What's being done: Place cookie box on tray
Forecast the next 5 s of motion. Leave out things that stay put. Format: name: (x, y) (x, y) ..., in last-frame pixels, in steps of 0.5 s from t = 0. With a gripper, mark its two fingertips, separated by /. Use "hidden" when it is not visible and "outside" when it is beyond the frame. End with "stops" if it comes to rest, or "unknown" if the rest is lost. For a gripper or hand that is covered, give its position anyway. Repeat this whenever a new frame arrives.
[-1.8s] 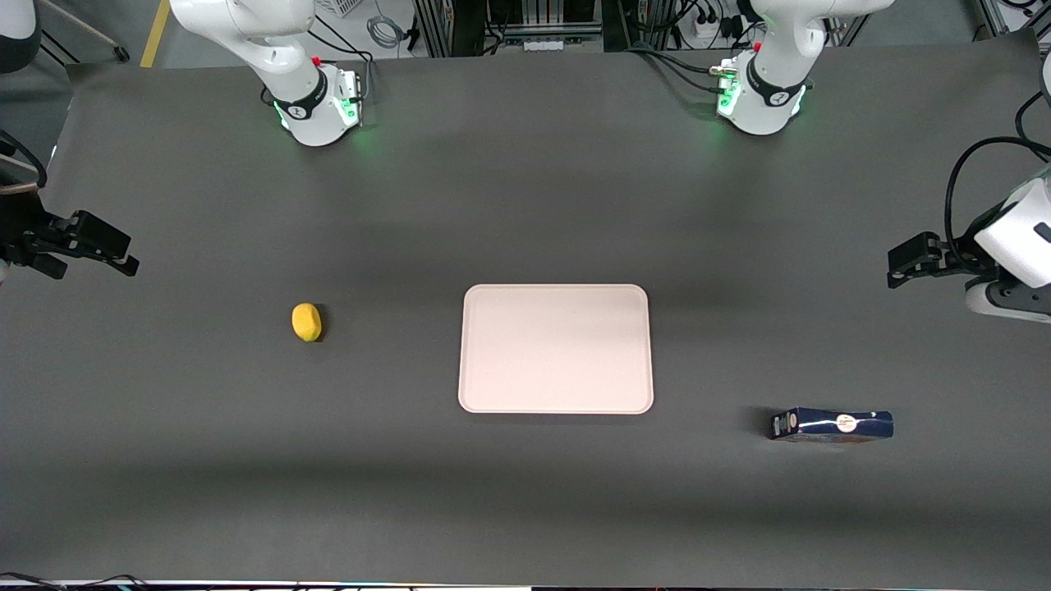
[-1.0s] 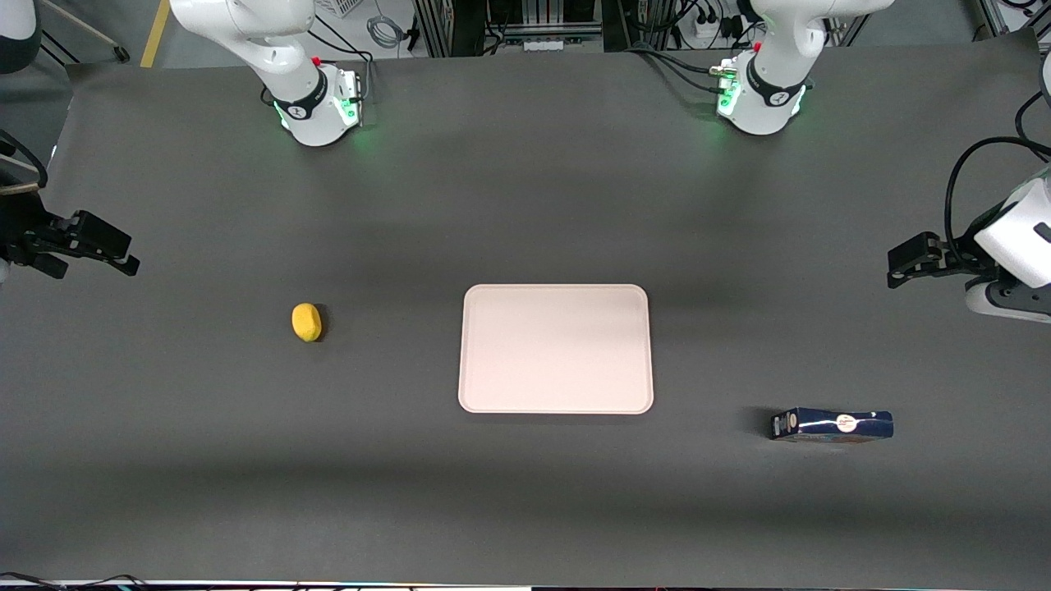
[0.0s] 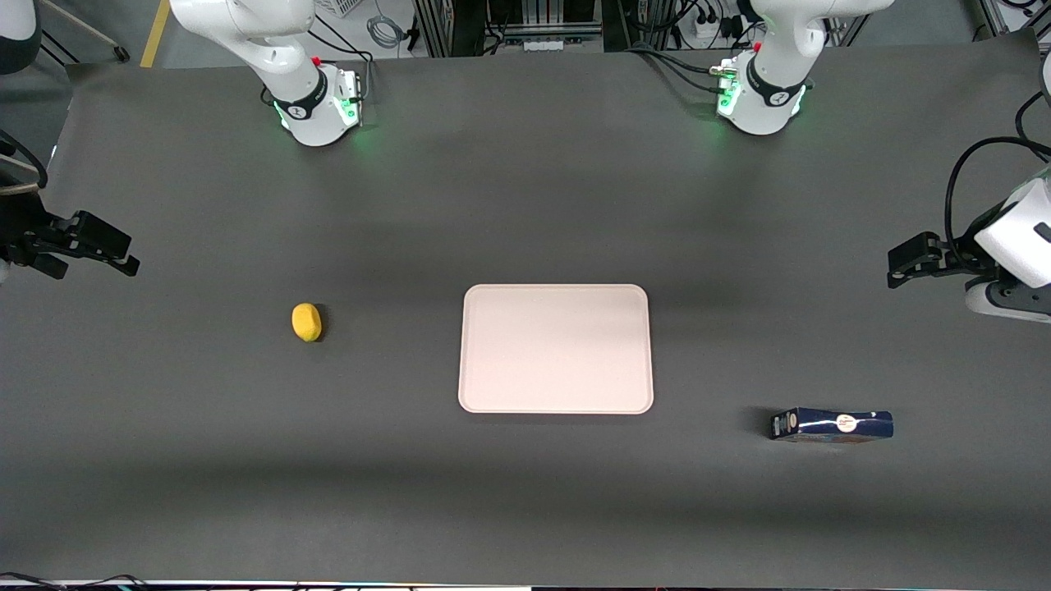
right gripper: (890, 253)/(890, 284) (891, 253)/(891, 284) (892, 252)/(892, 283) (909, 251)/(910, 282) (937, 271)/(934, 301) (932, 291)/(925, 320) (899, 325)/(896, 355) (868, 367)/(868, 398) (850, 393)/(853, 424) (841, 404)/(844, 437) (839, 405)/(842, 438)

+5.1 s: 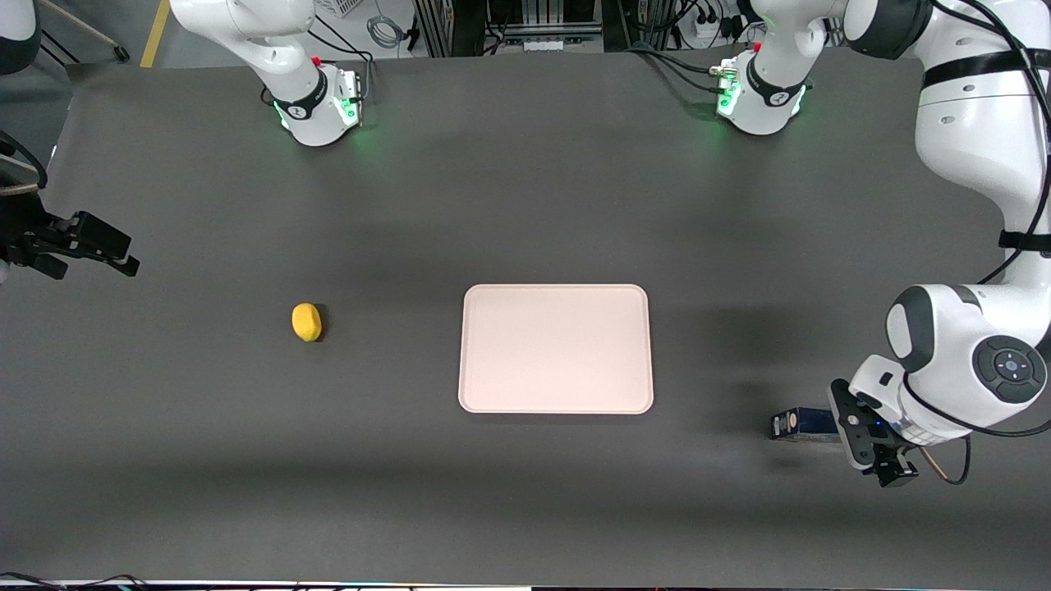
dark blue cookie box: (831, 425) (831, 425) (831, 425) (831, 425) (830, 423) (830, 423) (846, 428) (872, 408) (861, 398) (819, 385) (764, 366)
right gripper: (839, 405)/(842, 438) (834, 404)/(837, 437) (833, 404)/(836, 437) (829, 406)/(834, 438) (829, 410)/(833, 433) (830, 413)/(834, 433) (847, 418)/(850, 437) (877, 397)/(880, 418) (866, 387)/(873, 407) (825, 367)/(839, 382) (768, 347)/(788, 354)

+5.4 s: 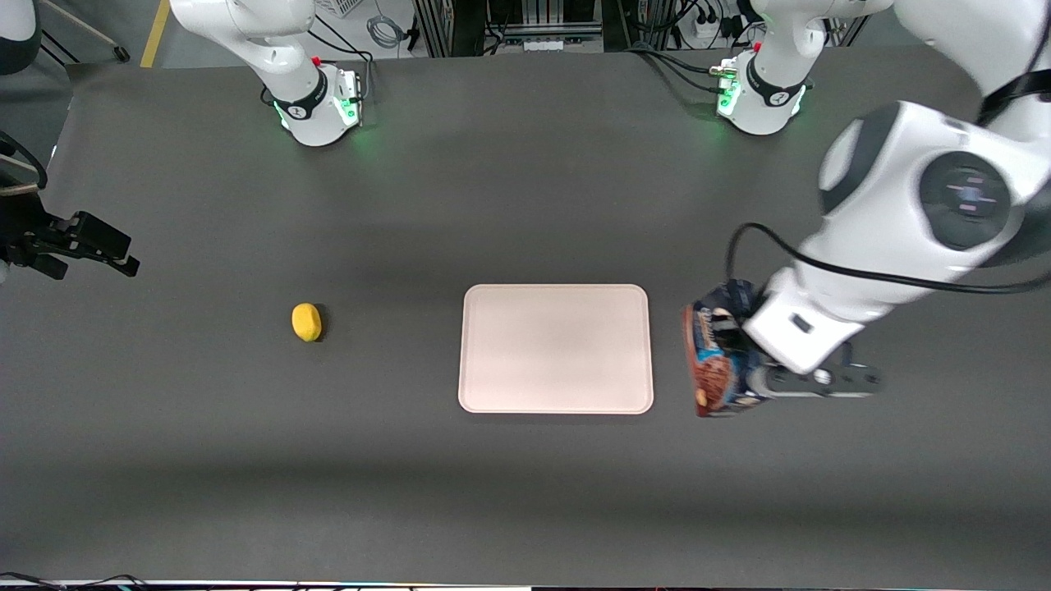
dark blue cookie box: (724, 350) (648, 333) (627, 333) (631, 341) (634, 344) stops
right gripper: (724, 335)/(747, 337) (642, 326)/(664, 326) (619, 330)/(639, 330) (622, 339)/(643, 339) (624, 343)/(645, 343) (625, 346)/(648, 345) (623, 348)/(653, 345) (629, 321)/(663, 318) (684, 284)/(708, 292) (802, 260)/(809, 286) (872, 250)/(872, 279)

